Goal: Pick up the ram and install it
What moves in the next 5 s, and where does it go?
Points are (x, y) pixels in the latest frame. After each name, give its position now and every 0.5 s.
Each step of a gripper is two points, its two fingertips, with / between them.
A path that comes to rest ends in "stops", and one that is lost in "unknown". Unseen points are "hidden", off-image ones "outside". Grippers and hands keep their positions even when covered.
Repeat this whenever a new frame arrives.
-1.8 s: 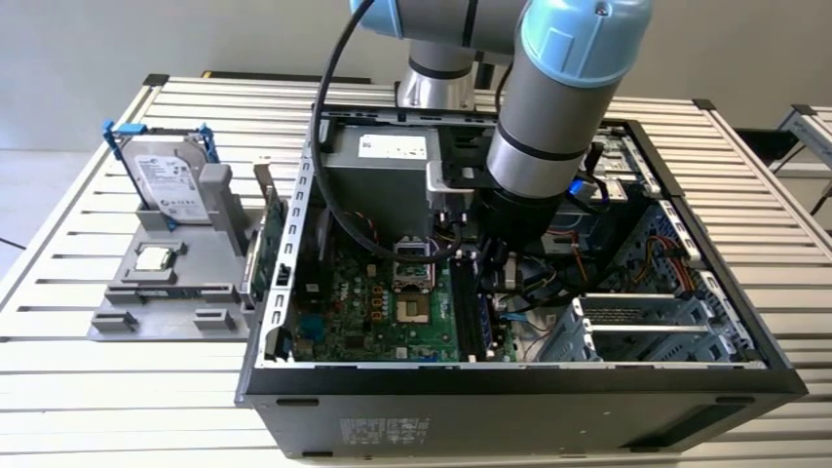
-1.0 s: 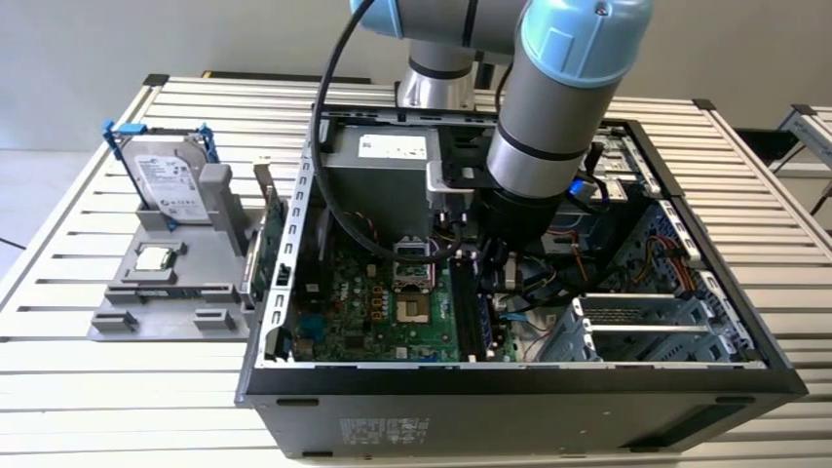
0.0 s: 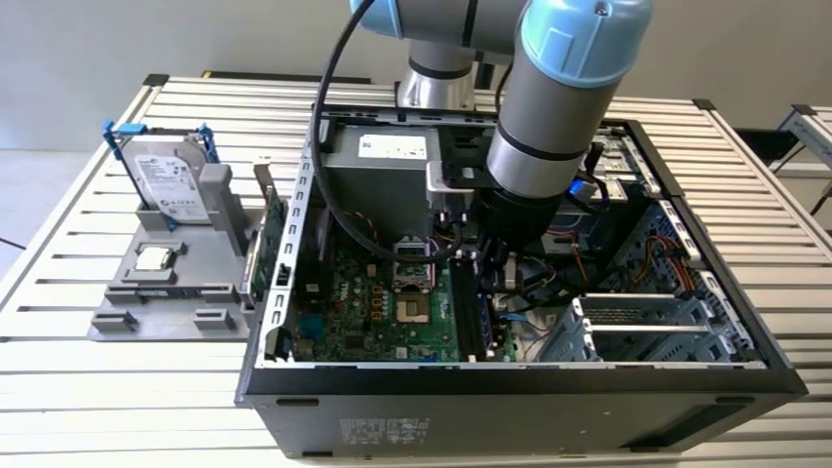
gripper: (483, 290)/(483, 290) (483, 290)/(483, 290) (483, 288)/(483, 288) (485, 284)/(485, 284) (487, 278)/(487, 278) (489, 273)/(489, 273) (490, 269)/(490, 269) (491, 266)/(491, 266) (493, 261)/(493, 261) (495, 256)/(495, 256) (496, 251)/(496, 251)

